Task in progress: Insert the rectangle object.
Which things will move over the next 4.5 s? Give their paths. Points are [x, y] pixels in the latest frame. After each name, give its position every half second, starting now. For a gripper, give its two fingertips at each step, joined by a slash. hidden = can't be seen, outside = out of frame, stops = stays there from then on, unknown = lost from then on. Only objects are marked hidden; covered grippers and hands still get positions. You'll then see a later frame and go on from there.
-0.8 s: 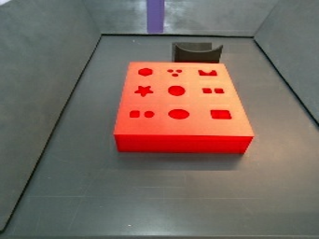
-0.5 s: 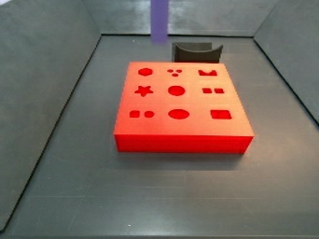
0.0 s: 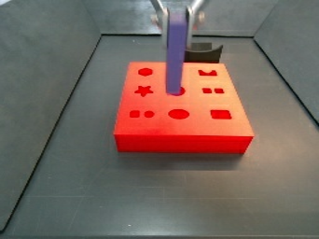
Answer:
purple rectangular block: [176, 53] [186, 72] [205, 74] [214, 76] [224, 78] [232, 81] [230, 85] [229, 88] [227, 90] [226, 93]
gripper: [189, 44]/[161, 44] [200, 67]/[174, 63] [219, 68]/[195, 62] [224, 66]/[204, 57] [231, 69]/[216, 58] [241, 79]/[230, 66] [236, 81]/[230, 68] [235, 88]/[229, 74] [233, 90]/[227, 76] [229, 98]/[224, 84]

